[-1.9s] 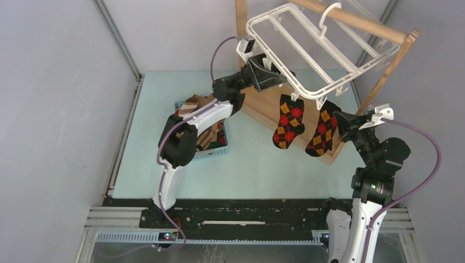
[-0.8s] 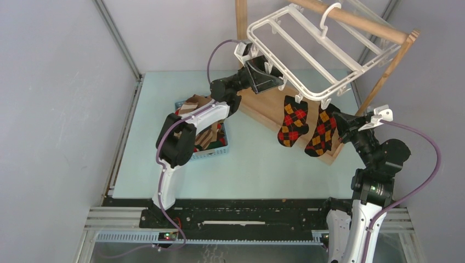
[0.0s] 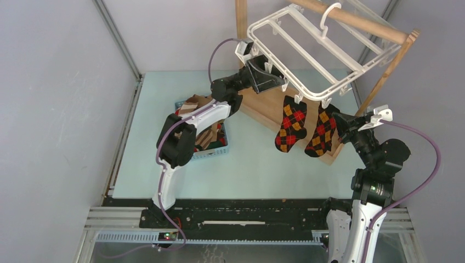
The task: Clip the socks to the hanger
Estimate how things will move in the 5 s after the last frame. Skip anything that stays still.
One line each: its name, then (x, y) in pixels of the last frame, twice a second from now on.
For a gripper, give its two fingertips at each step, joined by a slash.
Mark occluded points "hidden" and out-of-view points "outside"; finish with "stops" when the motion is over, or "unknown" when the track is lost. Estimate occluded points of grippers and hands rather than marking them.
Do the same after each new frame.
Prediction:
red and orange argyle sock: (323, 131) (322, 131) (322, 131) (318, 138) (316, 143) (306, 160) (299, 157) (286, 148) (293, 131) (292, 130) (297, 127)
red and orange argyle sock: (291, 124) (292, 123) (293, 122) (293, 124) (296, 124) (294, 122) (300, 126) (300, 127) (303, 126) stops
robot's left gripper: (292, 75)/(285, 80) (293, 74)/(287, 78) (293, 74)/(287, 77) (293, 76)/(285, 81) (279, 93)/(276, 97) (250, 96)/(249, 112) (254, 81)/(252, 102) (276, 86)/(274, 101) (286, 77)/(285, 90) (290, 72)/(287, 84) (290, 71)/(284, 83)
robot's right gripper: (335, 111)/(335, 111) (335, 111)/(335, 111) (335, 112)/(335, 112) (330, 119)/(330, 119) (325, 125)/(325, 125) (320, 142)/(320, 142) (313, 133)/(313, 133) (291, 125)/(291, 125) (301, 112)/(301, 112) (304, 110)/(304, 110) (304, 109)/(304, 109)

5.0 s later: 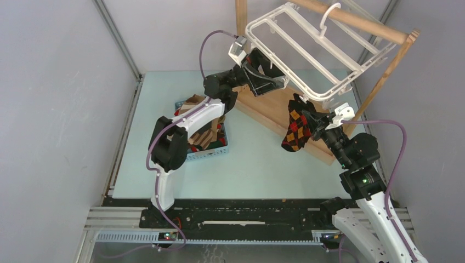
red and orange argyle sock: (297, 126) (295, 128) (293, 129) (293, 129) (293, 128) (293, 128) (288, 130) (281, 130) (282, 117) (284, 115) (287, 113)
robot's left gripper: (290, 71)/(284, 83) (293, 74)/(288, 85) (295, 72)/(289, 83) (296, 75)/(291, 85) (296, 78)/(293, 82) stops
robot's right gripper: (304, 109)/(304, 109) (303, 110)/(303, 110) (303, 110)/(303, 110) (303, 110)/(303, 110) (303, 110)/(303, 110) (303, 110)/(303, 110) (297, 113)/(297, 113) (287, 113)/(287, 113) (291, 99)/(291, 99) (294, 95)/(294, 95) (296, 91)/(296, 91)

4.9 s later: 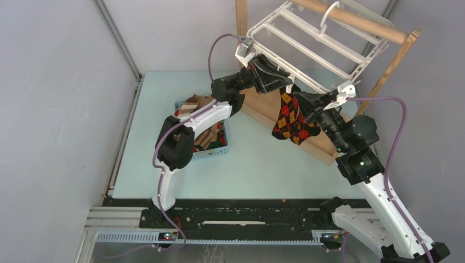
red and orange argyle sock: (287, 113) (288, 115) (287, 118) (296, 114) (301, 125) (308, 118) (304, 118) stops
red and orange argyle sock: (306, 119) (302, 121) (307, 126) (316, 125) (324, 127) (332, 124) (327, 124) stops
dark grey sock: (203, 120) (203, 120) (203, 120) hidden (203, 120) (203, 120) (203, 120) (203, 119) (202, 115) (207, 111) (210, 108)
robot's left gripper: (294, 77)/(292, 80) (294, 76)/(291, 81) (287, 76)/(281, 87) (266, 99)/(266, 108) (225, 101)/(241, 109) (185, 116)/(204, 113) (186, 119)/(194, 117) (194, 118)/(195, 118) (195, 111)/(195, 111) (203, 95)/(203, 95) (209, 90)/(209, 90)
robot's right gripper: (296, 91)/(296, 91) (295, 91)/(295, 91) (292, 96)/(296, 93) (290, 127)/(305, 111) (296, 154)/(310, 138) (298, 162)/(311, 147) (296, 163)/(309, 149) (295, 162)/(308, 149) (294, 161)/(306, 147) (290, 165)/(298, 146) (282, 170)/(285, 147)

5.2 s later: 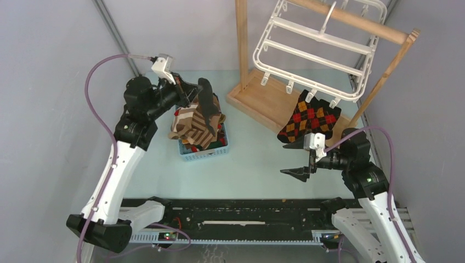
white clip hanger: (320, 41) (320, 41) (320, 41) (321, 41) (320, 41) (321, 41) (320, 41) (321, 41) (321, 41) (326, 42) (335, 42)
red and orange argyle sock: (299, 118) (303, 117) (299, 117) (304, 117) (300, 117) (301, 117) (299, 117) (300, 117) (301, 117) (299, 114) (293, 110)
red and orange argyle sock: (320, 126) (327, 126) (323, 126) (327, 126) (323, 126) (325, 126) (323, 126) (324, 126) (325, 126) (318, 124) (303, 121)
dark grey sock: (207, 106) (198, 118) (195, 118) (195, 118) (201, 125) (194, 121) (179, 106) (184, 118) (188, 130) stops
brown striped sock: (196, 129) (196, 129) (196, 129) (196, 129) (196, 130) (195, 127) (188, 118) (190, 127) (192, 135) stops
robot's left gripper: (201, 86)/(201, 86) (191, 95)/(191, 95) (196, 98)/(197, 98) (182, 90)/(201, 92) (196, 112)/(215, 122) (202, 120)/(205, 121) (189, 97)/(191, 97) (193, 108)/(196, 109) (198, 127)/(204, 128) (190, 118)/(203, 119) (192, 118)/(204, 119)
robot's right gripper: (280, 170)/(283, 147) (276, 166)/(278, 144) (271, 162)/(273, 141) (269, 159)/(271, 138) (270, 161)/(272, 140) (272, 163)/(275, 142) (274, 162)/(278, 141) (275, 162)/(279, 141) (263, 171)/(263, 150) (230, 129)/(232, 122) (225, 114)/(228, 108)

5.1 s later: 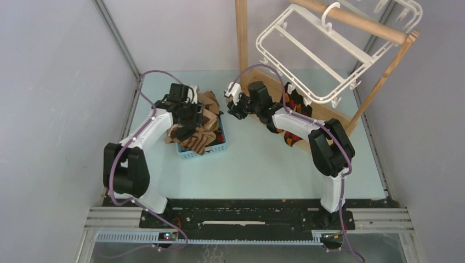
white clip hanger: (337, 42) (335, 41) (333, 41) (328, 39) (318, 37) (315, 40) (311, 42) (306, 39) (302, 36) (306, 33) (306, 35)
red and orange argyle sock: (291, 108) (281, 109) (279, 108) (276, 107) (272, 105) (279, 103) (286, 102) (296, 104) (305, 107) (301, 111) (293, 110)
red and orange argyle sock: (299, 121) (289, 121) (287, 119) (286, 115) (287, 116) (288, 116) (290, 116) (306, 115) (324, 114) (319, 118) (311, 118)
dark grey sock: (186, 130) (183, 130) (182, 130) (182, 129) (182, 129) (182, 129) (182, 129) (183, 128) (184, 127) (185, 122) (186, 120)
dark grey sock: (217, 115) (217, 115) (217, 115) (217, 115) (217, 114) (216, 109) (214, 104) (212, 106) (210, 109) (223, 118) (239, 128)
robot's left gripper: (192, 124)/(202, 124) (191, 126)/(194, 126) (191, 126)/(194, 126) (191, 126)/(195, 126) (191, 126)/(195, 126) (189, 126)/(197, 125) (190, 125)/(197, 124) (193, 123)/(200, 122) (193, 116)/(203, 114) (193, 104)/(204, 102) (196, 103)/(209, 103)
robot's right gripper: (227, 112)/(230, 106) (218, 112)/(221, 104) (216, 113)/(219, 105) (215, 113)/(217, 108) (216, 116)/(217, 113) (218, 118)/(218, 118) (217, 103)/(217, 103) (218, 103)/(218, 103) (210, 107)/(210, 107) (227, 119)/(227, 119) (243, 128)/(243, 128)

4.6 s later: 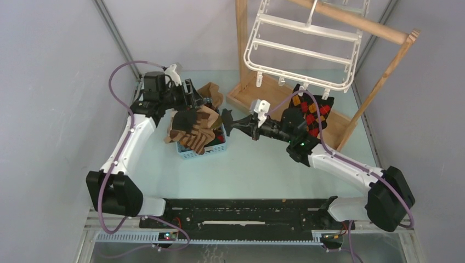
white clip hanger: (307, 32) (306, 36) (308, 37) (309, 39) (311, 39) stops
red and orange argyle sock: (299, 111) (291, 109) (286, 110) (278, 104) (275, 103) stops
red and orange argyle sock: (318, 120) (309, 118) (305, 120) (298, 115) (294, 115) (291, 115) stops
dark grey sock: (185, 120) (186, 120) (186, 123) (189, 127) (204, 134) (213, 138) stops
dark grey sock: (227, 122) (244, 130) (251, 141) (253, 150) (255, 156) (256, 158) (254, 155) (252, 156) (249, 134) stops
robot's left gripper: (194, 103)/(205, 101) (198, 106)/(211, 105) (196, 117)/(213, 116) (198, 117)/(213, 118) (197, 116)/(215, 120) (207, 106)/(220, 116) (246, 132)/(248, 149) (252, 149)/(251, 151) (246, 132)/(246, 132) (247, 124)/(247, 124) (251, 126)/(251, 126)
robot's right gripper: (232, 122)/(232, 122) (245, 128)/(245, 128) (255, 140)/(255, 140) (261, 150)/(261, 150) (264, 151)/(264, 151) (264, 149)/(264, 149) (263, 146)/(263, 146) (260, 145)/(260, 145) (269, 153)/(272, 132) (263, 151)/(265, 132) (256, 143)/(260, 130)

